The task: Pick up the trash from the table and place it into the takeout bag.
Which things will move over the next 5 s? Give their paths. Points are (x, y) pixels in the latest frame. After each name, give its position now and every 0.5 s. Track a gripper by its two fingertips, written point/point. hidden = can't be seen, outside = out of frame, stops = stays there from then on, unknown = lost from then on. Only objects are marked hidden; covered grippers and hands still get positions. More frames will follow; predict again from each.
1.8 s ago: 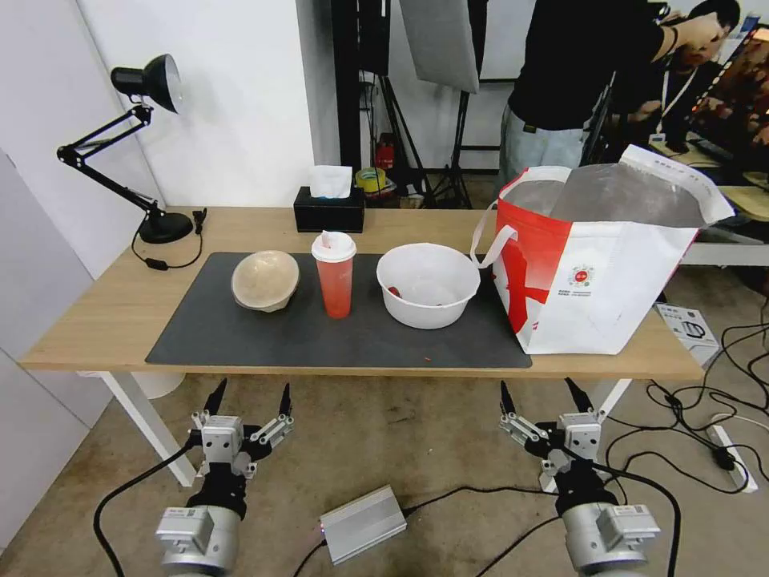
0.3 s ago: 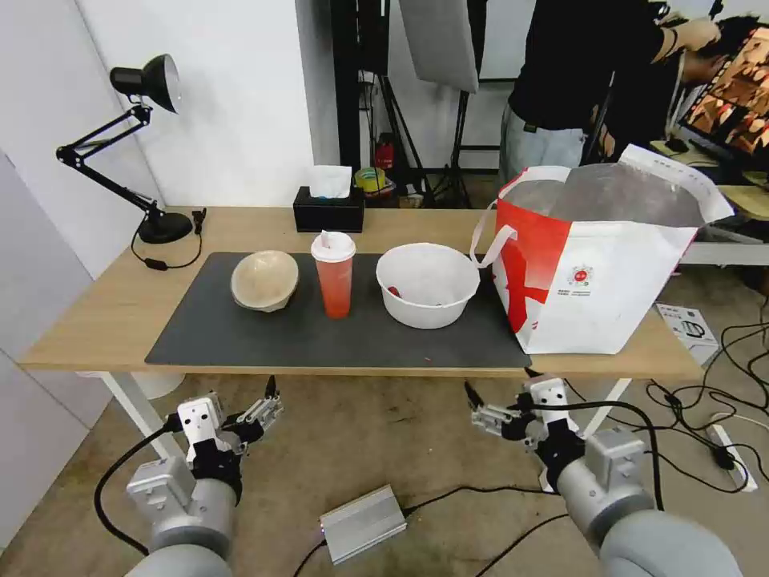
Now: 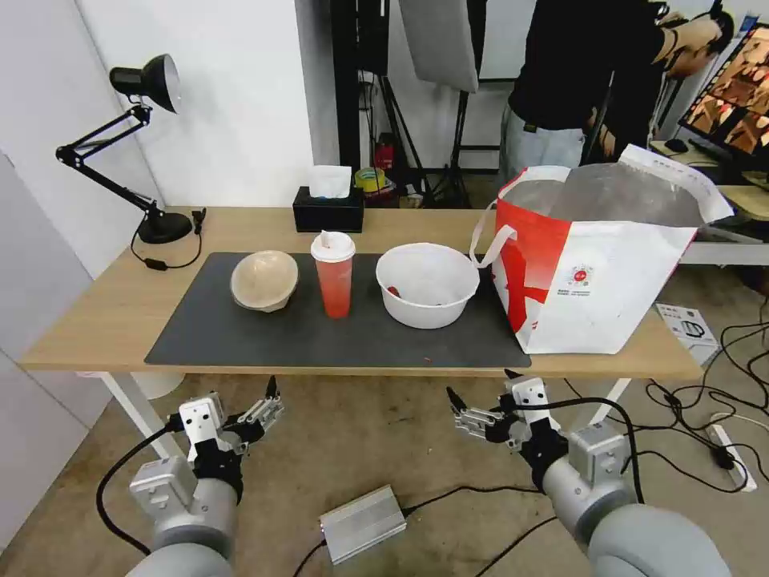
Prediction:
robot's left gripper: (211, 397)/(274, 379) (207, 385)/(271, 367) (205, 381)/(270, 363) (206, 378)/(270, 361) (209, 378)/(273, 361) (209, 376)/(273, 359) (217, 375)/(280, 359) (235, 369)/(295, 356) (240, 368)/(300, 354) (235, 367)/(295, 353) (234, 371)/(295, 357)
robot's right gripper: (507, 371)/(449, 389) (491, 351)/(435, 369) (486, 323)/(429, 342) (488, 277)/(431, 305) (464, 230)/(413, 266) (427, 223)/(386, 261) (419, 244)/(387, 282) (433, 254)/(405, 289) (431, 253)/(407, 289) (414, 252)/(392, 288) (422, 265)/(396, 298)

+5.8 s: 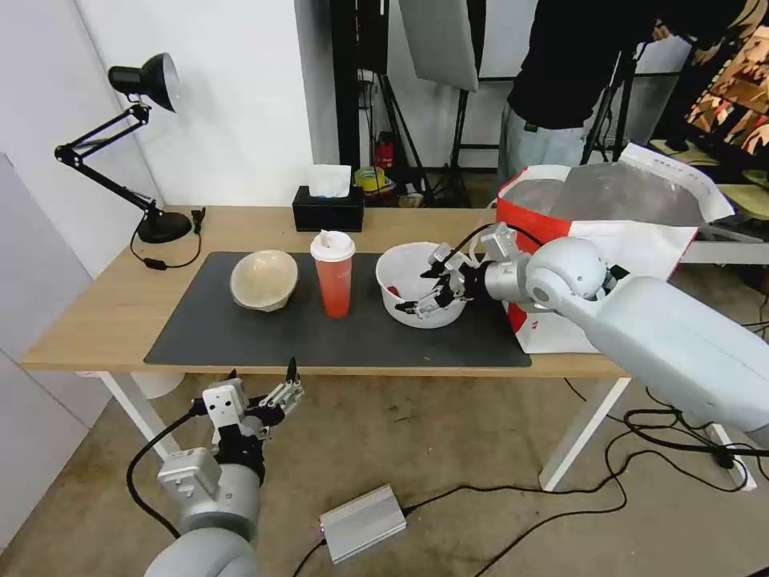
robot's right gripper: (423, 276)/(398, 307) (421, 298)/(398, 333) (422, 295)/(399, 329) (427, 285)/(403, 317) (423, 281)/(398, 311) (420, 283)/(397, 313) (416, 291)/(404, 306) (412, 296)/(412, 297) (410, 295)/(410, 295) (406, 279)/(406, 279) (403, 279)/(403, 279)

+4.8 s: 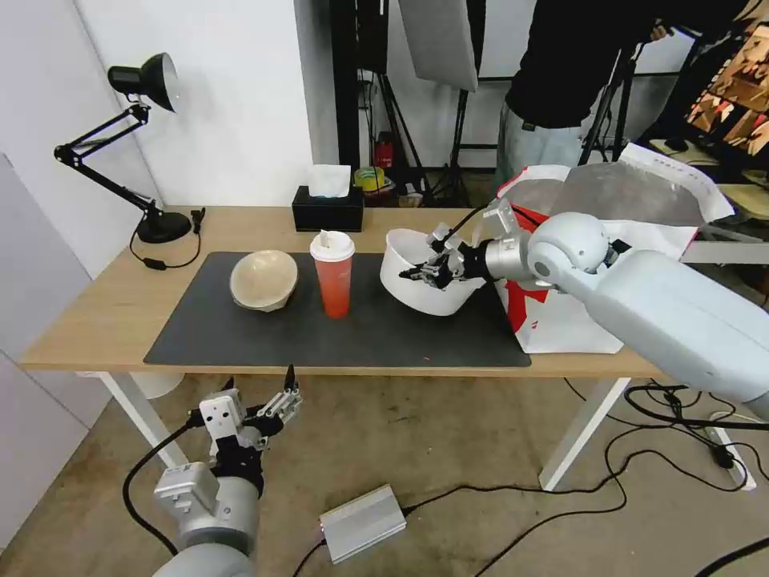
white plastic bowl: (433, 272) (433, 284) (436, 290) (439, 297) (443, 280) (449, 250) (449, 206) (456, 170) (472, 147) (506, 145) (548, 153)
robot's right gripper: (402, 275)/(402, 275) (404, 288)/(404, 288) (409, 305)/(409, 305) (414, 311)/(414, 311) (422, 293)/(422, 293) (425, 269)/(425, 269) (423, 210)/(423, 210) (422, 162)/(422, 162) (440, 140)/(440, 141) (476, 139)/(476, 139) (523, 144)/(523, 145)

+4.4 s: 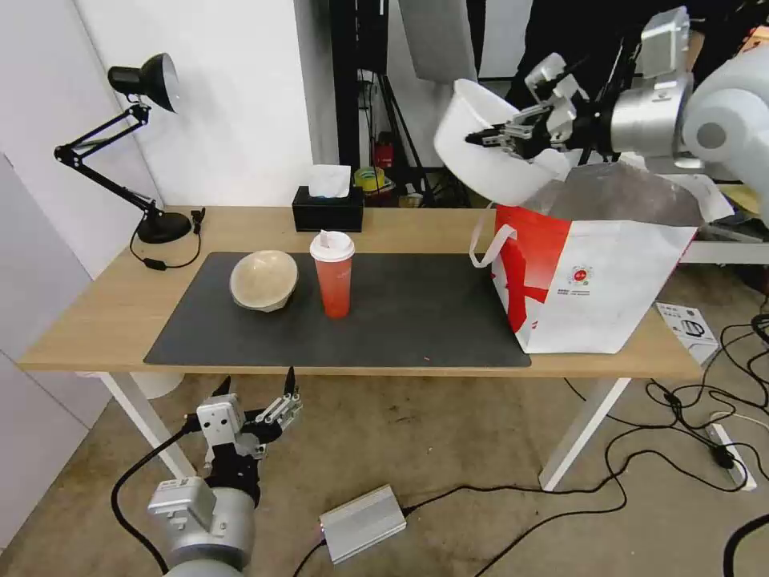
white plastic bowl: (497, 143) (542, 151) (571, 159) (568, 170) (565, 181) (562, 192) (564, 200) hidden hidden hidden hidden
red and white takeout bag: (596, 252) (596, 252) (596, 252) (591, 255) (586, 257) (580, 260) (581, 261) (589, 256) stops
robot's left gripper: (227, 382)/(293, 370) (230, 382)/(295, 371) (231, 382)/(296, 371) (231, 383)/(297, 372) (232, 384)/(297, 373) (234, 385)/(298, 374) (237, 387)/(301, 376) (243, 388)/(307, 378) (247, 387)/(310, 377) (243, 387)/(307, 377) (240, 385)/(305, 374)
robot's right gripper: (466, 138)/(466, 138) (516, 145)/(515, 145) (544, 149)/(543, 149) (557, 180)/(557, 180) (547, 177)/(547, 177) (547, 168)/(547, 168) (549, 176)/(549, 176) (563, 181)/(552, 181) (591, 183)/(556, 185) (594, 175)/(552, 177) (583, 115)/(530, 121)

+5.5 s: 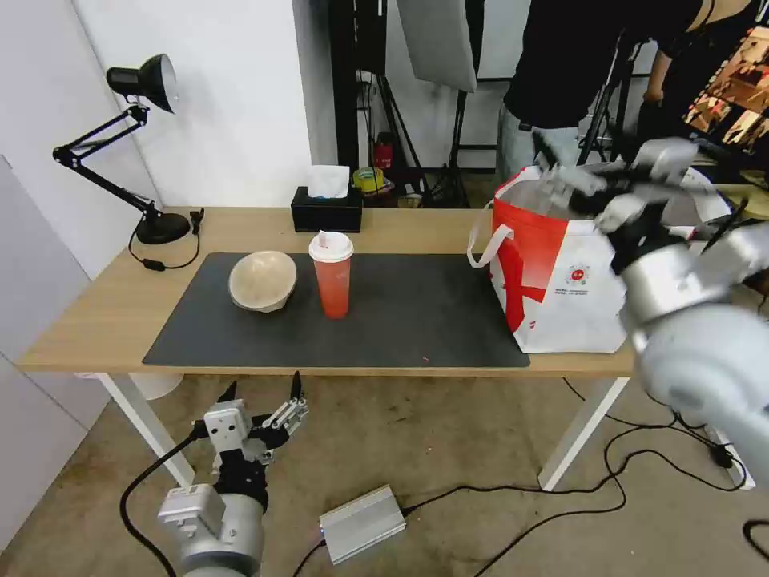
robot's left gripper: (234, 387)/(299, 374) (216, 391)/(283, 374) (216, 391)/(283, 375) (217, 392)/(284, 376) (219, 393)/(286, 378) (220, 393)/(286, 378) (219, 392)/(285, 377) (217, 393)/(283, 376) (210, 395)/(276, 377) (205, 399)/(271, 380) (201, 401)/(268, 382)
robot's right gripper: (611, 123)/(537, 132) (560, 232)/(491, 244) (545, 314)/(478, 325) (536, 375)/(473, 383) (539, 387)/(476, 393) (540, 384)/(476, 390) (526, 372)/(463, 382) (483, 340)/(427, 360) (441, 301)/(390, 330) (402, 291)/(354, 320) (392, 286)/(345, 310)

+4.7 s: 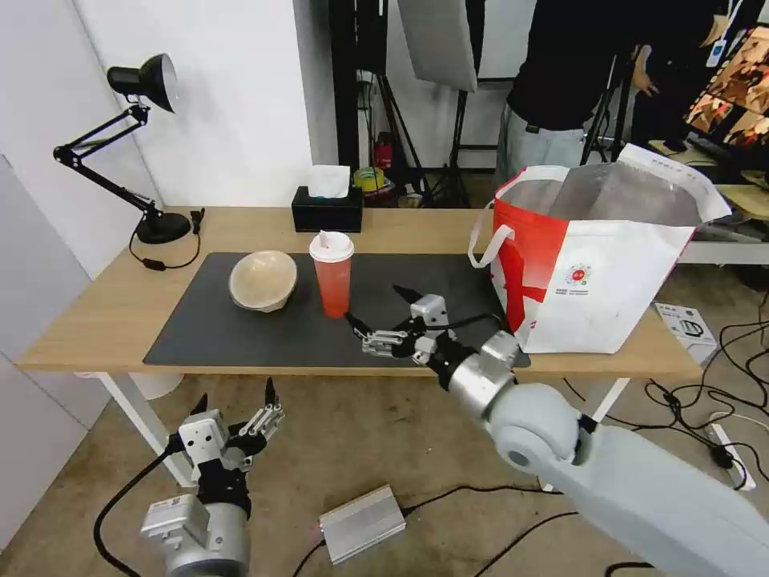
red cup with white lid: (334, 274) (334, 274) (334, 274) (334, 274) (334, 274) (334, 274) (334, 274) (334, 274) (330, 276) (359, 258) (389, 208)
robot's right gripper: (394, 288)/(347, 315) (393, 288)/(345, 311) (380, 266)/(333, 283) (370, 265)/(325, 279) (364, 265)/(320, 275) (359, 264)/(315, 273) (354, 261)/(311, 268) (345, 264)/(304, 270) (335, 272)/(319, 274) (353, 255)/(351, 256) (381, 206)/(379, 206)

